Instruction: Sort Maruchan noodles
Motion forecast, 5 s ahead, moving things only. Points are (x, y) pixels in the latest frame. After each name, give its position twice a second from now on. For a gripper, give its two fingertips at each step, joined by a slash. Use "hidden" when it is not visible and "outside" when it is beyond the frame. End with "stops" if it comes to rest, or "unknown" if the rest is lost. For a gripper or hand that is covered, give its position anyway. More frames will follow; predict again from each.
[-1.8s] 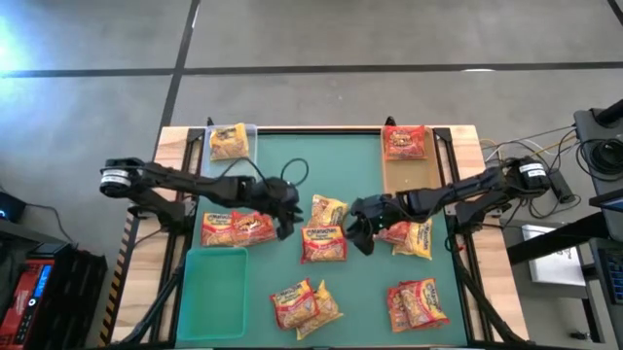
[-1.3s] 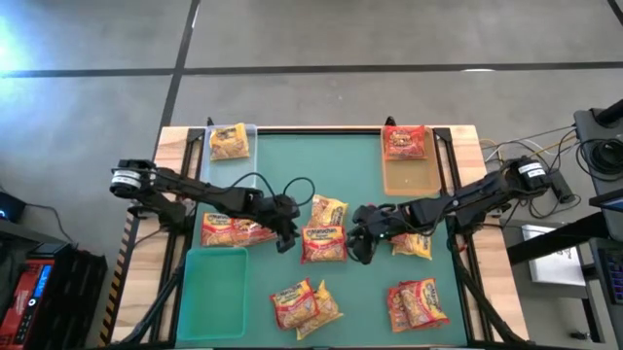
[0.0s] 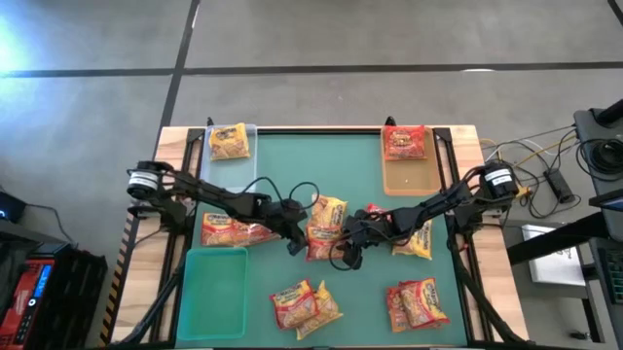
red and yellow noodle packet: (327, 242) (328, 243) (330, 243) (326, 241) (321, 243) (317, 243) (306, 239) (270, 239) (240, 246) (233, 244) (226, 243)
robot's left gripper: (305, 236)/(310, 245) (310, 240)/(315, 247) (315, 237)/(321, 242) (314, 234)/(321, 238) (315, 244)/(320, 248) (313, 245)/(316, 247) (302, 232)/(304, 235) (257, 235)/(258, 240) (222, 252)/(223, 257) (219, 247)/(221, 253) (209, 247)/(213, 256)

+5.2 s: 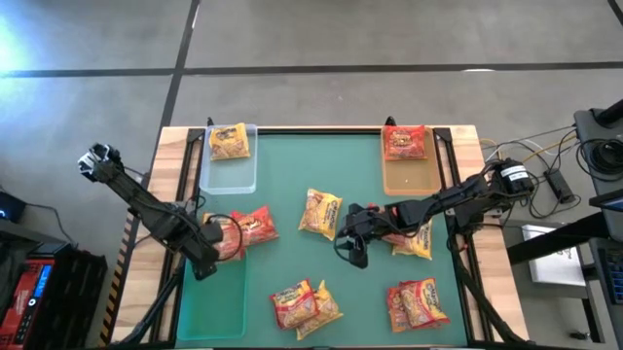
red noodle packet: (387, 225) (387, 225) (387, 225) (387, 225) (387, 225) (387, 225) (387, 225) (383, 225) (374, 227) stops
robot's left gripper: (203, 253)/(207, 261) (201, 248)/(205, 257) (207, 238)/(212, 247) (203, 238)/(208, 246) (212, 211)/(218, 219) (239, 200)/(245, 208) (266, 196)/(272, 204) (283, 211)/(287, 220) (308, 220)/(312, 229) (315, 221)/(319, 230) (304, 198)/(310, 205)
robot's right gripper: (336, 246)/(336, 238) (335, 244)/(335, 235) (335, 243)/(335, 235) (335, 243)/(335, 235) (340, 240)/(341, 233) (370, 237)/(375, 231) (387, 234)/(392, 228) (390, 234)/(394, 228) (363, 238)/(366, 232) (358, 235)/(361, 228) (336, 226)/(339, 220)

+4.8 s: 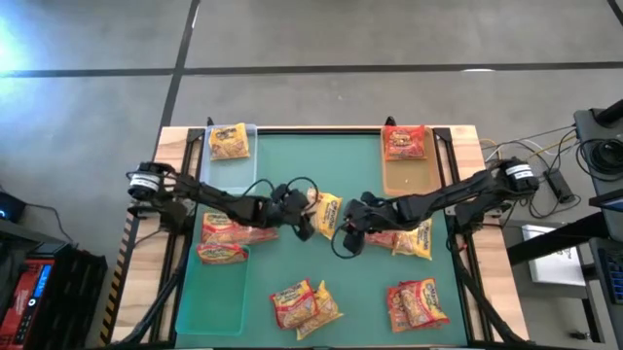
yellow noodle packet: (320, 214) (321, 213) (321, 214) (319, 216) (322, 212) (323, 210) (324, 211) (329, 215) stops
robot's left gripper: (311, 205)/(316, 212) (295, 197)/(301, 203) (299, 199)/(304, 206) (303, 209)/(307, 216) (306, 235)/(308, 243) (301, 201)/(305, 209) (299, 198)/(303, 207) (318, 202)/(321, 208) (323, 211)/(326, 215) (327, 209)/(331, 212) (329, 210)/(331, 212)
robot's right gripper: (340, 227)/(343, 220) (333, 229)/(336, 223) (327, 241)/(330, 235) (326, 242)/(329, 235) (335, 221)/(339, 215) (331, 217)/(334, 211) (329, 225)/(333, 219) (338, 237)/(341, 231) stops

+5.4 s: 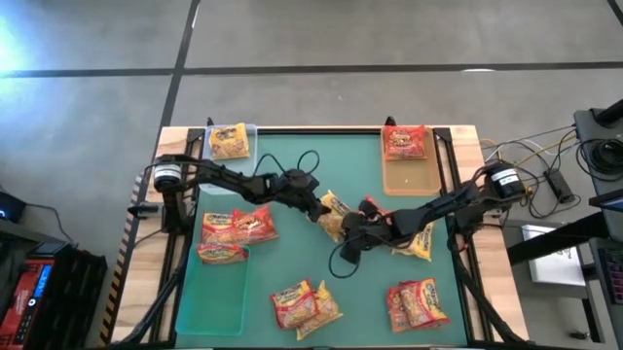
yellow noodle packet: (332, 215) (331, 200) (330, 198) (328, 197) (328, 196) (329, 197) (330, 199) (329, 200) (315, 187) (291, 164) (259, 141)
robot's left gripper: (328, 208)/(330, 210) (325, 186)/(326, 188) (314, 184)/(317, 186) (311, 183)/(314, 187) (309, 180)/(315, 186) (317, 182)/(322, 187) (324, 192)/(328, 196) (325, 195)/(326, 196) (323, 190)/(324, 191) (302, 161)/(304, 162) (252, 137)/(254, 139)
robot's right gripper: (339, 233)/(342, 226) (342, 232)/(344, 224) (342, 220)/(346, 213) (337, 209)/(342, 203) (336, 212)/(341, 206) (338, 213)/(342, 207) (339, 213)/(343, 207) (339, 216)/(343, 210) (337, 225)/(340, 218) stops

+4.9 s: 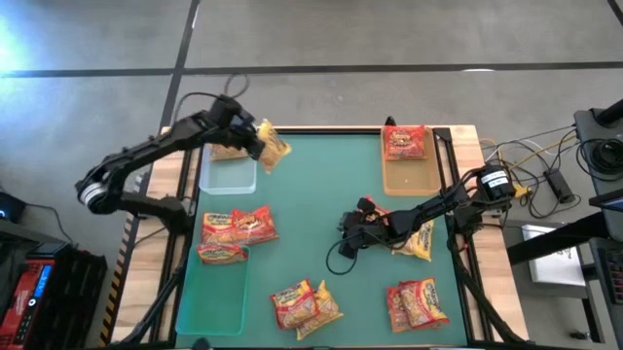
yellow noodle packet: (272, 146) (231, 150) (226, 153) (229, 156) stops
red noodle packet: (379, 221) (379, 221) (379, 221) (379, 222) (380, 224) (375, 221) (362, 220) (339, 221) (334, 223) stops
robot's left gripper: (261, 141)/(264, 143) (226, 144)/(229, 146) (219, 140)/(224, 144) (216, 138)/(225, 144) (258, 147)/(265, 153) (290, 178)/(294, 188) (306, 198)/(309, 208) (317, 214)/(320, 224) (323, 220)/(326, 230) (318, 227)/(320, 235) (317, 227)/(319, 234)
robot's right gripper: (337, 228)/(340, 221) (337, 228)/(340, 221) (337, 228)/(340, 221) (337, 227)/(340, 221) (343, 217)/(347, 210) (372, 226)/(376, 220) (367, 233)/(371, 227) (339, 229)/(341, 222) (347, 220)/(350, 213) (350, 205)/(357, 196) (343, 211)/(350, 202)

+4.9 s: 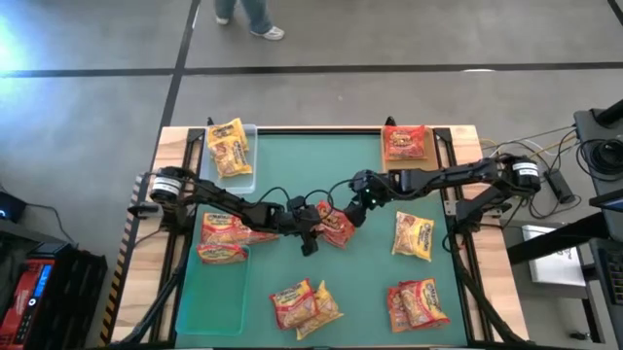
red noodle packet: (333, 225) (332, 225) (332, 226) (333, 226) (338, 214) (358, 182) (388, 155) (402, 148) stops
robot's left gripper: (317, 227)/(319, 234) (317, 226)/(319, 234) (317, 225)/(320, 232) (316, 226)/(318, 234) (311, 224)/(313, 232) (310, 220)/(313, 228) (310, 217)/(313, 225) (310, 217)/(313, 225) (311, 215)/(314, 223) stops
robot's right gripper: (344, 210)/(351, 200) (336, 223)/(342, 214) (336, 229)/(339, 222) (337, 228)/(338, 224) (345, 222)/(346, 218) (364, 188)/(366, 184) (405, 156)/(407, 149) (414, 158)/(414, 152) (410, 149)/(411, 141) (412, 143)/(414, 135) (420, 135)/(424, 126)

